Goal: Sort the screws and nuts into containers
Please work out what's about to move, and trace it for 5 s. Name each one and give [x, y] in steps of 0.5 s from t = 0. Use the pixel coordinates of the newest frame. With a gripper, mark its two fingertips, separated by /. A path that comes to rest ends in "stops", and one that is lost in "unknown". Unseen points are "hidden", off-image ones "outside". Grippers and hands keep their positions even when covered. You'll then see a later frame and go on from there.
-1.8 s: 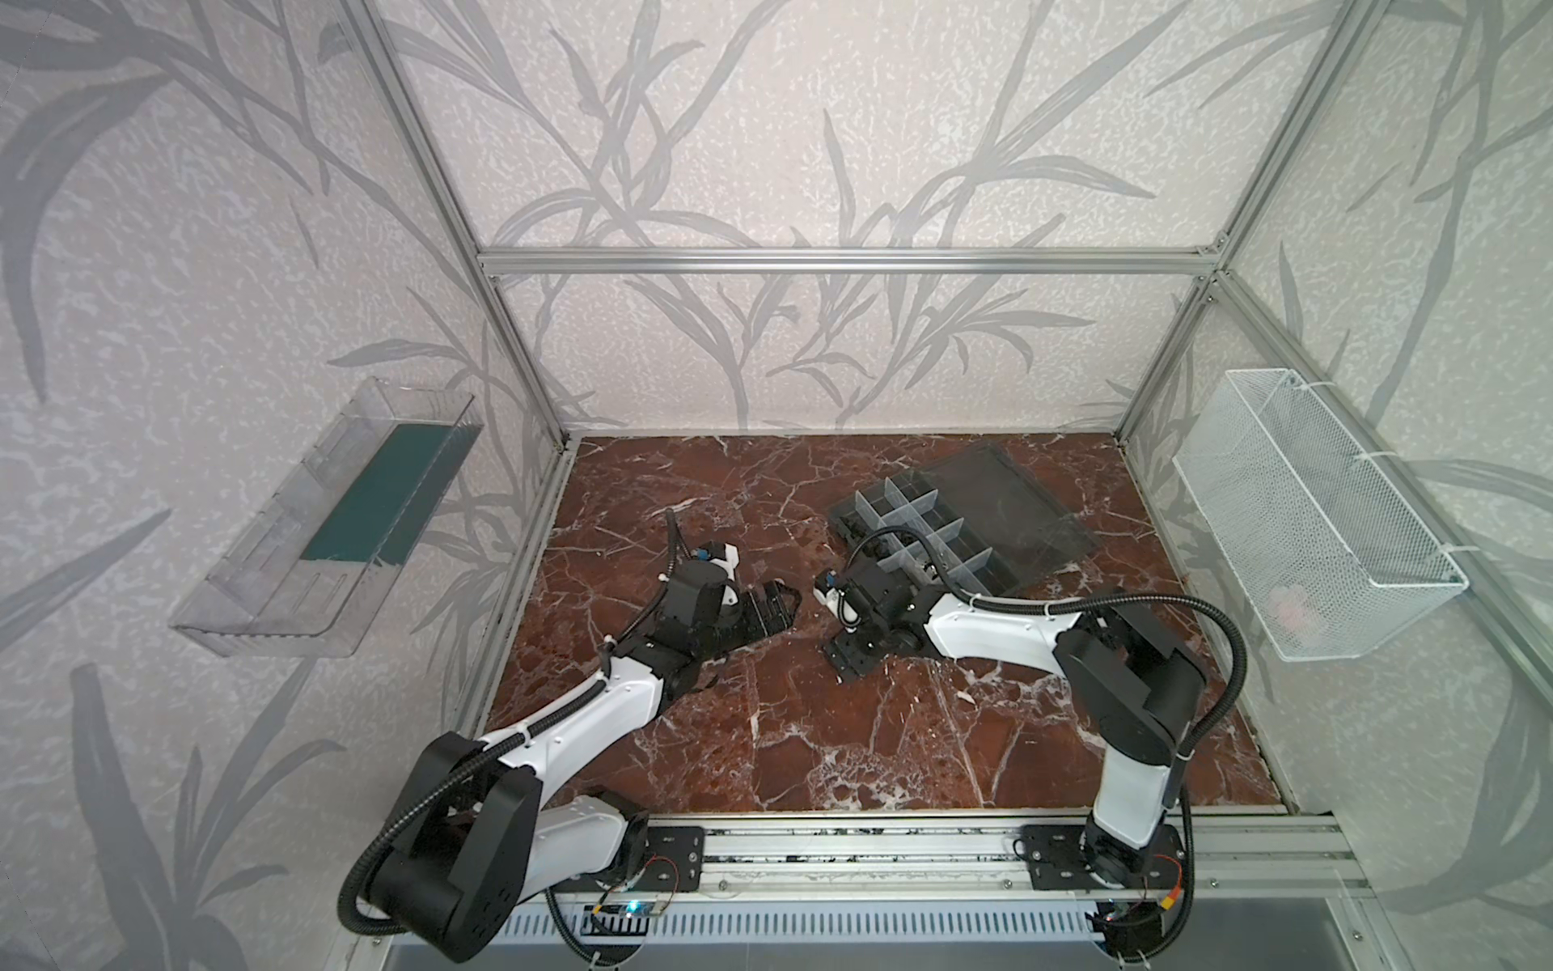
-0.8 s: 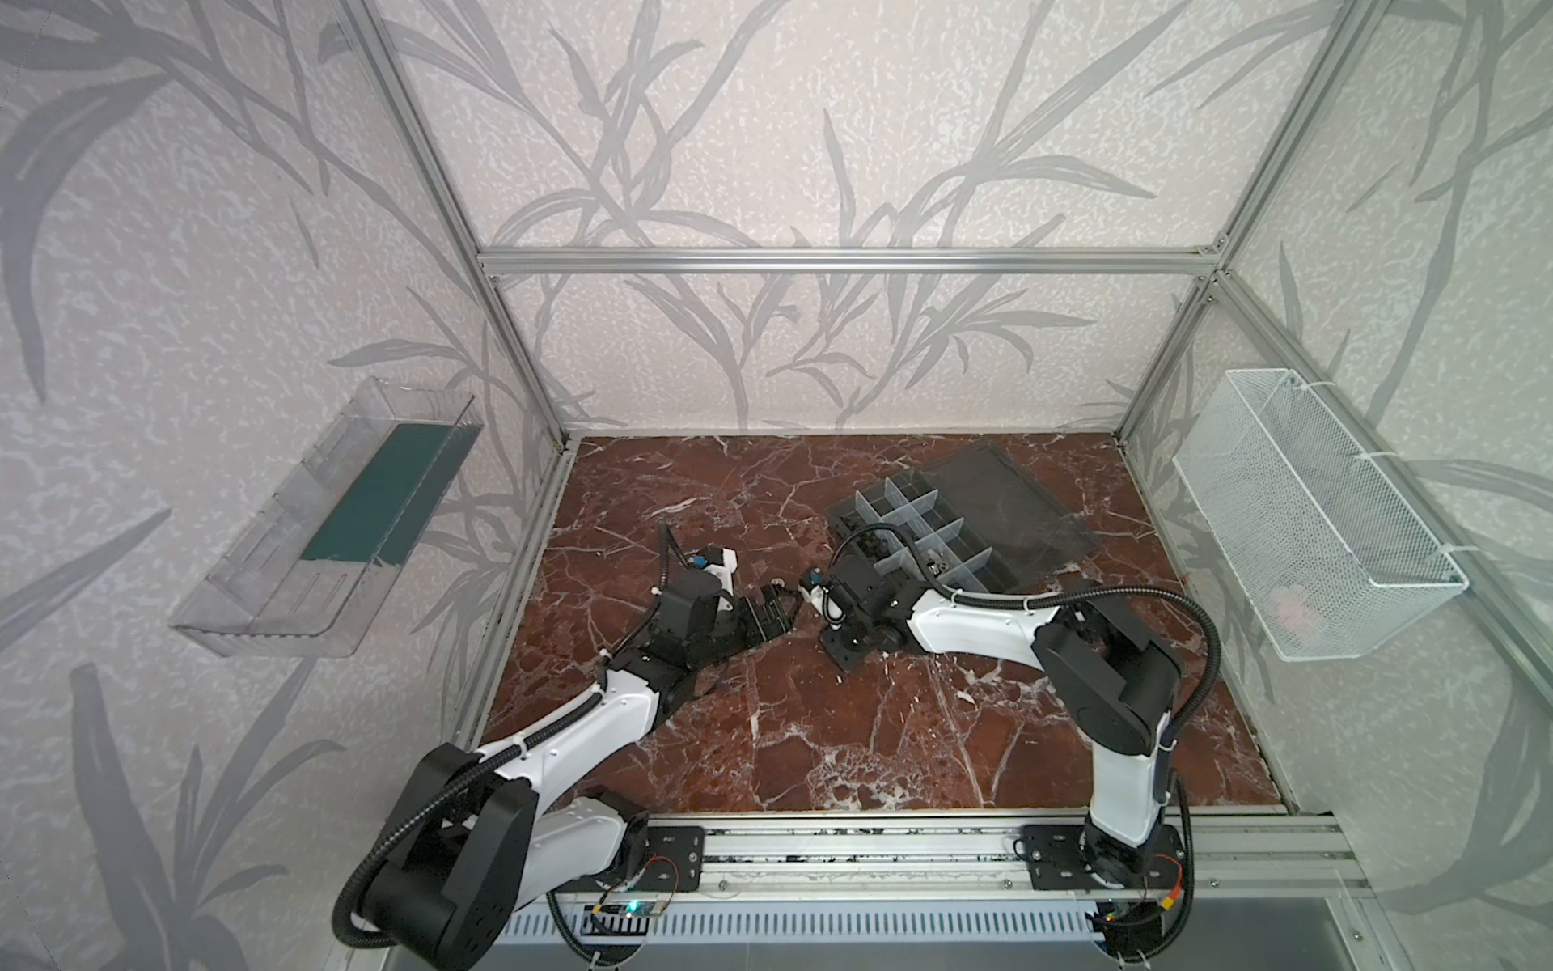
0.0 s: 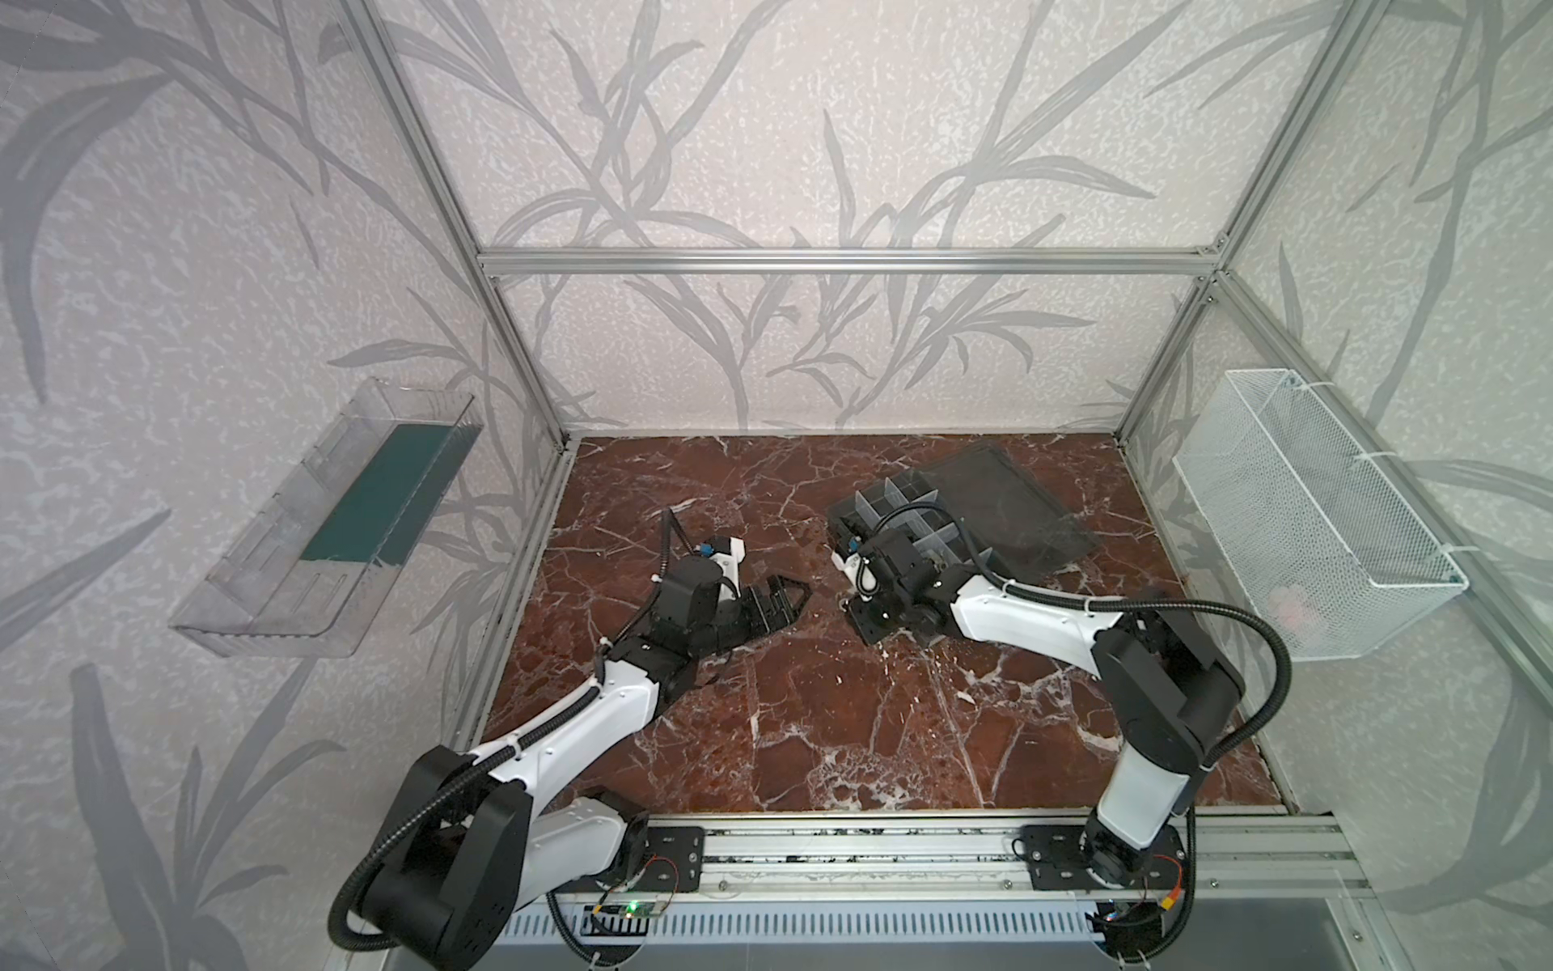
robot's left gripper: [770, 608]/[808, 590] [775, 572]/[814, 555] [830, 565]/[874, 555] [822, 568]/[869, 561] [774, 546]/[831, 547] [708, 544]/[767, 534] [738, 567]/[789, 562] [766, 581]/[797, 578] [773, 584]/[787, 583] stops
robot's right gripper: [845, 621]/[853, 616] [887, 527]/[896, 525] [901, 525]/[910, 524] [896, 534]/[912, 532] [897, 525]/[919, 523] [886, 550]/[928, 540] [873, 594]/[921, 581] [872, 587]/[919, 575] [875, 588]/[923, 576] [888, 583]/[937, 575] [905, 575]/[955, 571]

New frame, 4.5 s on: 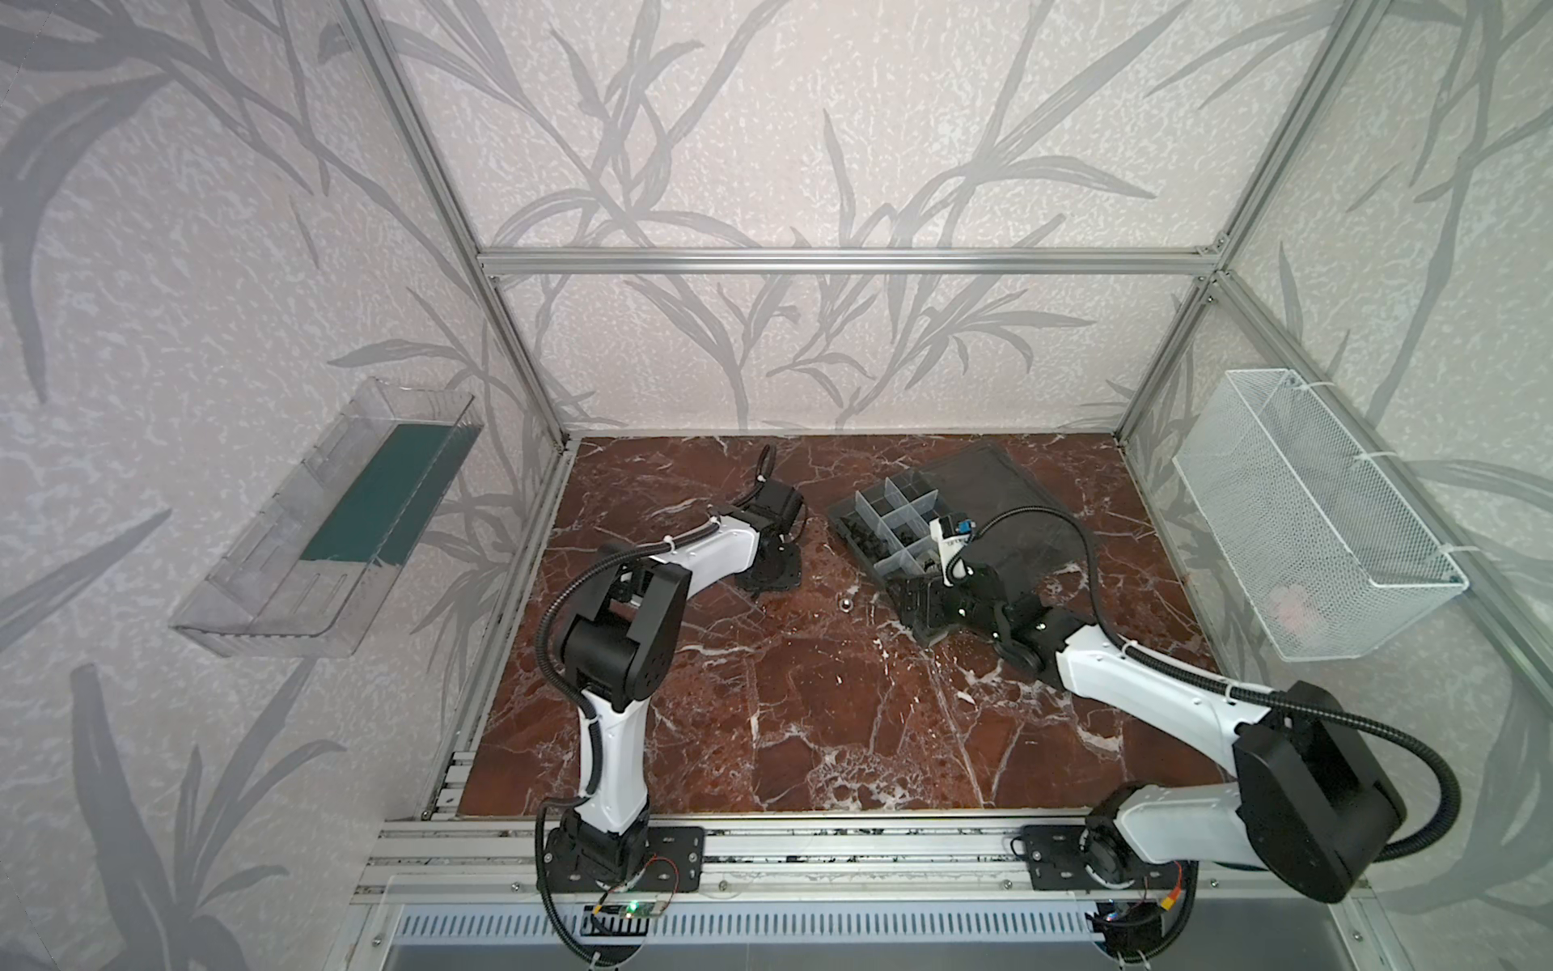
robot's left gripper: [777, 583]/[785, 582] [782, 587]/[790, 586] [811, 566]/[819, 566] [883, 539]/[891, 539] [943, 569]/[950, 569] [962, 585]/[970, 586] [958, 582]/[971, 583] [953, 579]/[970, 580] [919, 539]/[942, 539] [799, 545]/[846, 537] [746, 601]/[792, 581]
robot's right gripper: [888, 583]/[937, 575] [905, 575]/[955, 571] [924, 570]/[975, 569] [963, 562]/[1017, 569] [994, 559]/[1048, 575] [1002, 558]/[1056, 576] [1002, 559]/[1056, 578] [1002, 558]/[1056, 576] [985, 564]/[1038, 577] [888, 575]/[940, 563] [826, 619]/[865, 593]

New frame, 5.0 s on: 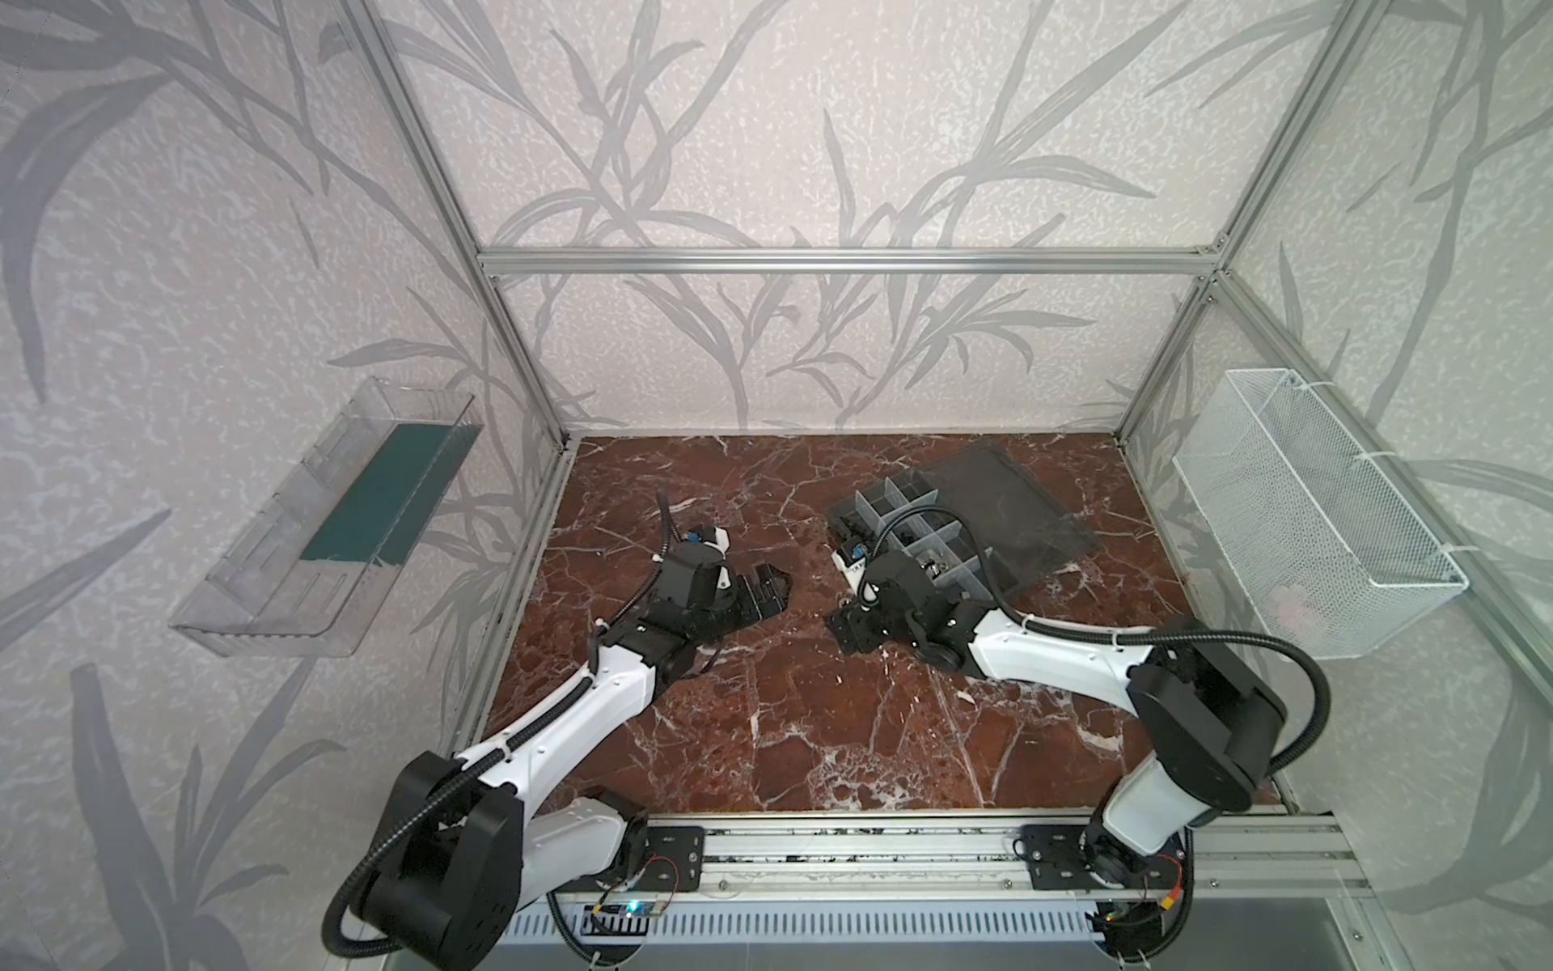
robot's left gripper: [746, 601]/[792, 581] [751, 616]/[794, 594] [758, 618]/[799, 595] [753, 615]/[794, 592] [751, 614]/[792, 591] [749, 614]/[791, 592] [751, 613]/[793, 591] [721, 594]/[772, 577] [579, 584]/[643, 565] [556, 597]/[613, 570] [593, 588]/[649, 572]
robot's right gripper: [826, 619]/[865, 593] [821, 624]/[853, 603] [825, 609]/[847, 597] [834, 606]/[852, 597] [840, 608]/[849, 604] [880, 576]/[890, 572] [961, 598]/[972, 597] [952, 596]/[984, 595] [1027, 570]/[1091, 582] [1039, 585]/[1103, 592] [1009, 580]/[1070, 578]

